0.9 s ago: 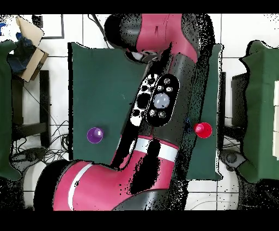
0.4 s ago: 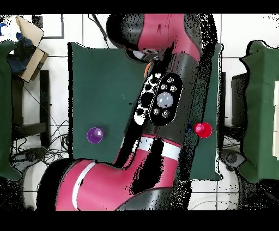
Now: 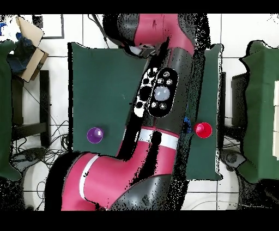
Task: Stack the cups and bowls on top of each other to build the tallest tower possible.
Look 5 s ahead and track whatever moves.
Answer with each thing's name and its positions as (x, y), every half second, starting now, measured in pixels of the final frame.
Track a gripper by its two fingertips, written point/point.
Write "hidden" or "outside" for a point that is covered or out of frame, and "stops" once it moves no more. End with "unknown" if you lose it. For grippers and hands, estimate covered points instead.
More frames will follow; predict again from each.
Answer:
purple bowl: hidden (166, 68) (171, 72) (168, 73) (163, 72) (162, 71) (164, 70) (165, 71) (165, 71) (165, 71) (164, 73)
gripper: (163, 51)/(163, 51) (158, 50)/(158, 50) (161, 60)/(161, 60) (163, 64)/(163, 64) (152, 64)/(152, 64) (152, 60)/(152, 60) (156, 55)/(156, 55) (156, 56)/(156, 56) (156, 57)/(156, 57) (156, 58)/(156, 58) (159, 57)/(166, 60)

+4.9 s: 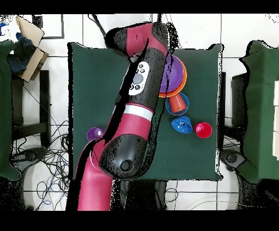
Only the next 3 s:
gripper: (159, 57)/(166, 60) (161, 54)/(168, 57) (159, 43)/(166, 48) (156, 40)/(163, 45) (149, 36)/(156, 41) (134, 32)/(141, 38) (127, 36)/(135, 42)

